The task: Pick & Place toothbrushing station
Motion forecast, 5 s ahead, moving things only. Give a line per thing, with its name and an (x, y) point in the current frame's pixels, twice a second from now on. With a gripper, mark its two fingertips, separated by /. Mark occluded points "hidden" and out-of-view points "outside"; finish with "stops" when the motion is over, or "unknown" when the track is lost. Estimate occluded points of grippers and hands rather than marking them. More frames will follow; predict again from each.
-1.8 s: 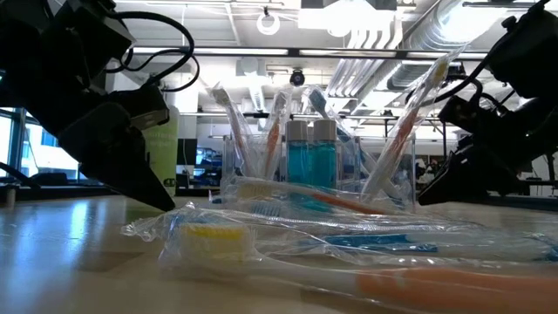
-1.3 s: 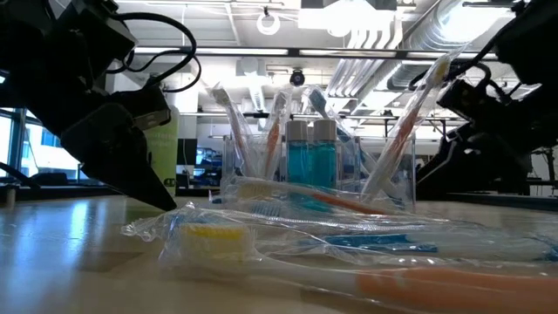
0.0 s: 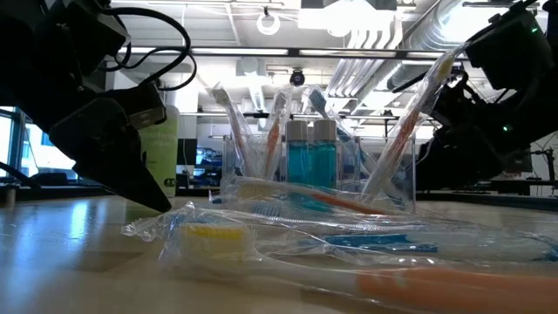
wrapped blue and white toothbrush: (366, 202) (366, 202) (366, 202) (369, 174) (380, 96) hidden hidden hidden hidden hidden hidden
robot's left gripper: (170, 210)/(169, 208) (170, 210)/(169, 208) (171, 208)/(170, 207) (172, 206)/(170, 204) (176, 198)/(174, 194) (167, 120)/(162, 96) outside outside outside outside outside
robot's right gripper: (388, 188)/(388, 185) (390, 191)/(390, 187) (390, 190)/(390, 189) (393, 178)/(393, 177) (432, 86)/(432, 86) (436, 15)/(437, 15) outside outside outside outside outside

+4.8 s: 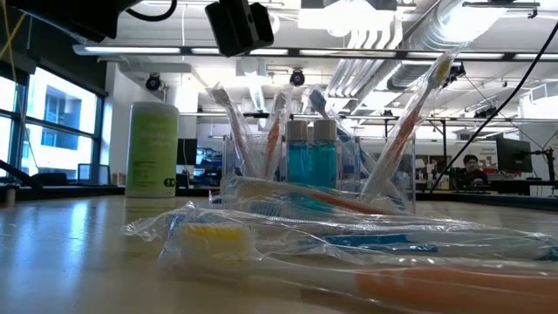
wrapped blue and white toothbrush: hidden hidden hidden hidden hidden hidden hidden hidden hidden (227, 12) (223, 31)

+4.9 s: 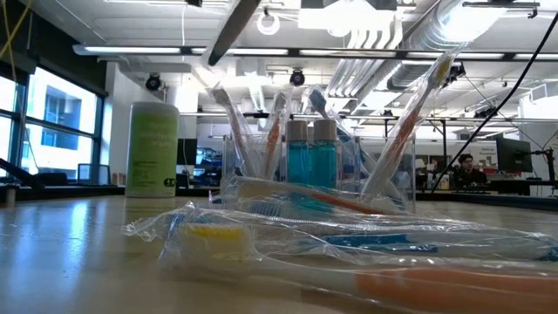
wrapped blue and white toothbrush: (231, 31) (189, 32) (191, 41) (223, 55) (256, 69) (266, 85) (262, 103) (255, 112) (242, 106) stops
robot's left gripper: outside outside outside outside (288, 46)/(288, 45) (285, 92)/(286, 91) (281, 101)/(282, 100) (265, 102)/(272, 97) (252, 80)/(260, 72) (245, 49)/(251, 37) (193, 15)/outside

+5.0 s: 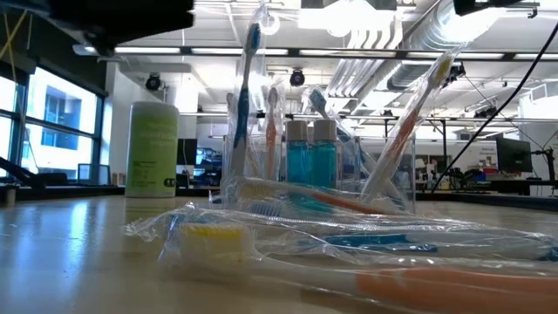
wrapped blue and white toothbrush: (244, 105) (244, 105) (244, 105) (245, 105) (245, 105) (245, 105) (245, 105) (245, 105) (245, 105) (252, 107) (270, 113)
robot's left gripper: (193, 15)/outside (184, 161)/(185, 160) (195, 183)/(198, 187) (198, 200)/(202, 206) (192, 196)/(196, 203) (211, 185)/(214, 190) (229, 191)/(232, 194) (232, 208)/(236, 212) (227, 210)/(231, 213) (216, 194)/(216, 194) (197, 95)/(197, 95)

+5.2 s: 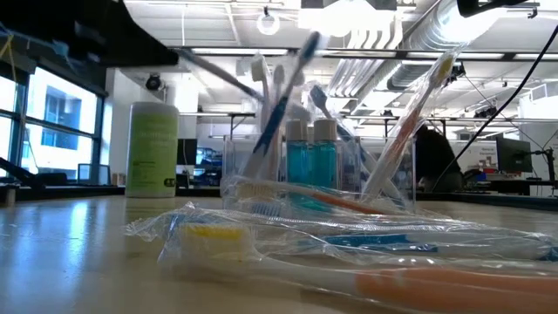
wrapped blue and white toothbrush: (235, 83) (258, 25) hidden hidden hidden hidden hidden hidden hidden hidden (385, 57)
robot's left gripper: (179, 58)/(179, 58) outside outside outside outside outside outside outside outside outside outside

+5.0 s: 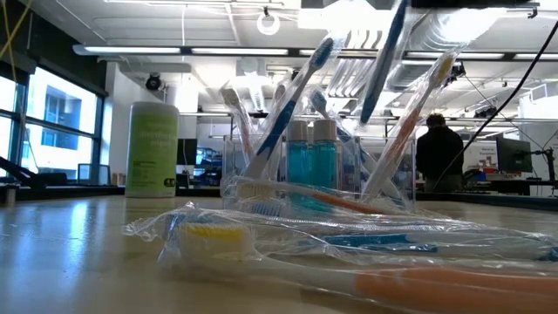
wrapped blue and white toothbrush: (385, 57) (376, 113) (373, 114) (366, 113) (366, 113) (366, 113) (366, 113) (366, 113) (366, 113) (366, 112) (368, 108)
wrapped orange toothbrush with yellow bristles: (407, 127) (397, 139) stops
robot's right gripper: outside (390, 85)/(390, 85) (391, 97)/(388, 98) (415, 65)/(394, 69) outside/(535, 151) (456, 175)/(451, 172) (448, 177)/(443, 174) (444, 171)/(440, 170) (427, 176)/(427, 175) (409, 198)/(409, 195) (379, 212)/(380, 205)

